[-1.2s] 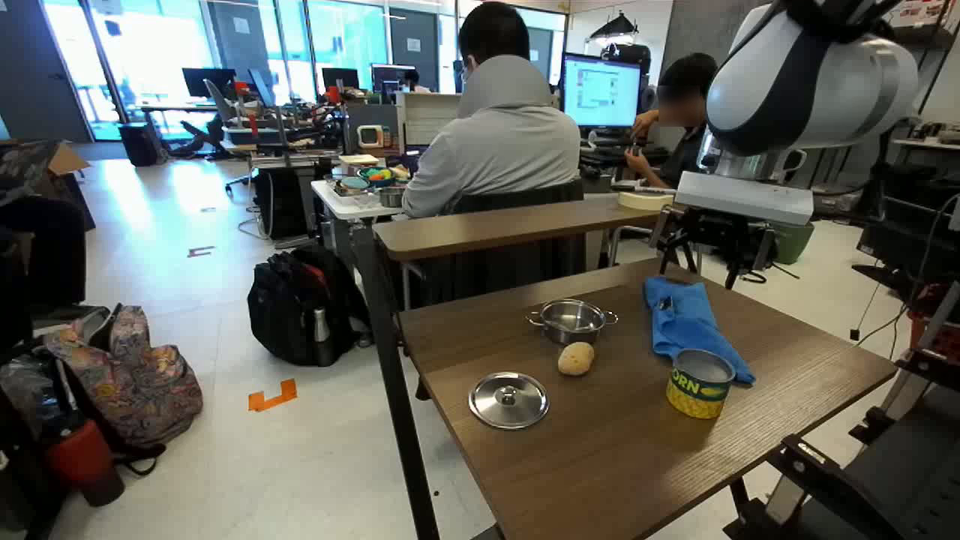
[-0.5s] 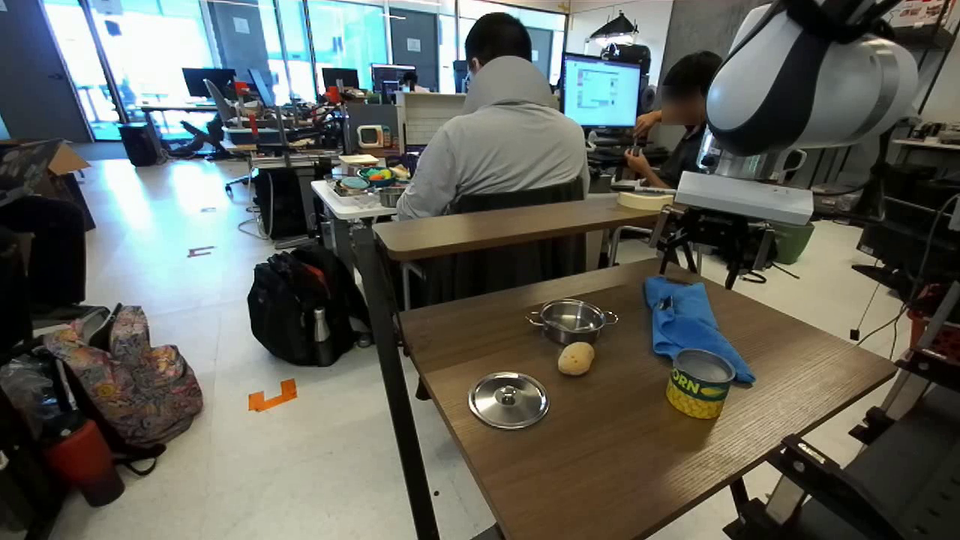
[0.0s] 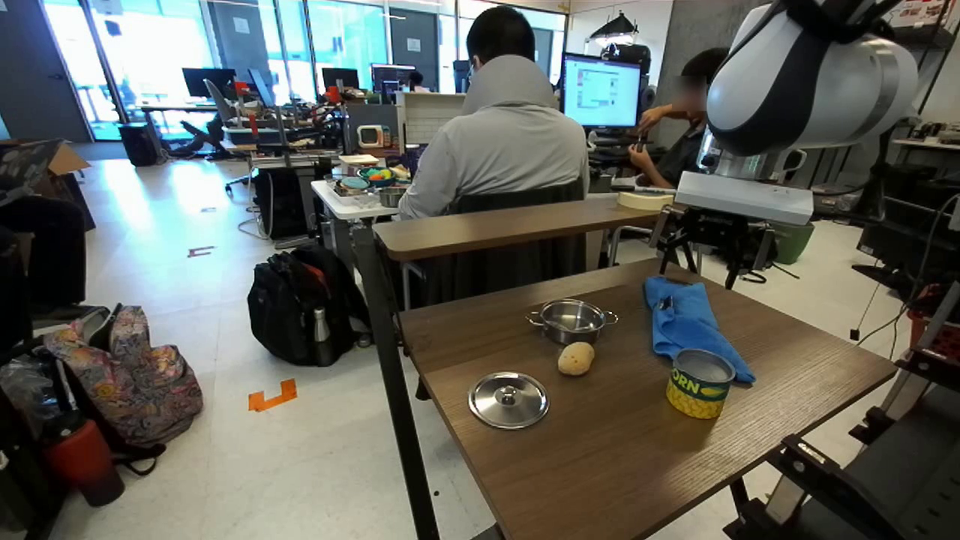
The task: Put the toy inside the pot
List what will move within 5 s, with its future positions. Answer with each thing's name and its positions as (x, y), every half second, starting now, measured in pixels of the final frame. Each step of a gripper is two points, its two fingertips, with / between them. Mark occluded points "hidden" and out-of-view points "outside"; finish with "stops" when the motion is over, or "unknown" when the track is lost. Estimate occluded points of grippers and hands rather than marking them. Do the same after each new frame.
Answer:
tan toy potato: (576, 359) (576, 359) (576, 359) (576, 359) (576, 359) (576, 359) (576, 359) (576, 354) (577, 342) (581, 321) (587, 299)
gripper: (726, 286)/(665, 273) (718, 288)/(658, 277) (706, 310)/(642, 303) (677, 314)/(613, 307) (645, 329)/(580, 324) (614, 342)/(550, 333) (614, 350)/(551, 341) (589, 364)/(561, 360) (577, 358)/(565, 356) (586, 320)/(574, 318) (592, 296)/(581, 293)

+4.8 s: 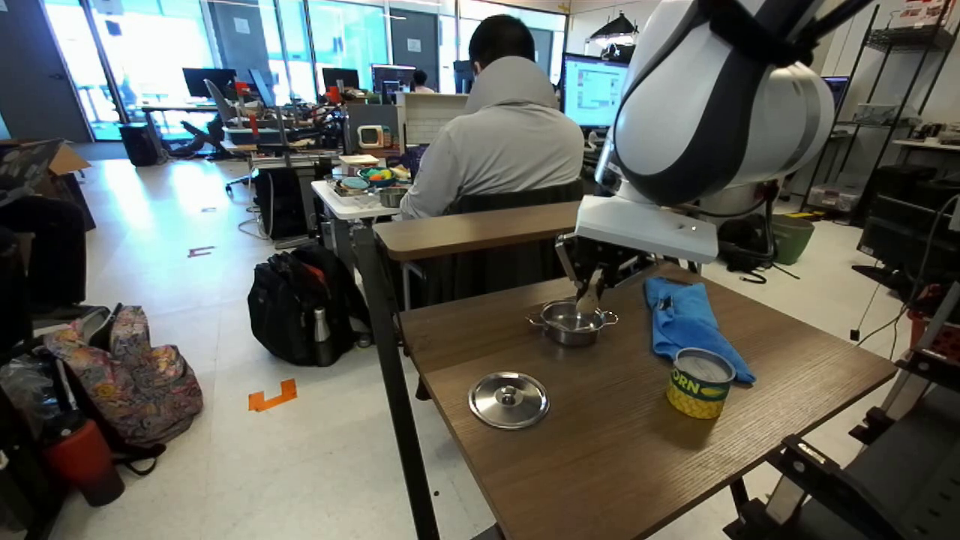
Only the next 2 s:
tan toy potato: (588, 300) (586, 297) (582, 301) (574, 311) (574, 318)
gripper: (592, 302)/(580, 299) (590, 295)/(579, 293) (586, 303)/(575, 301) (580, 308)/(568, 306) (597, 312)/(555, 305)

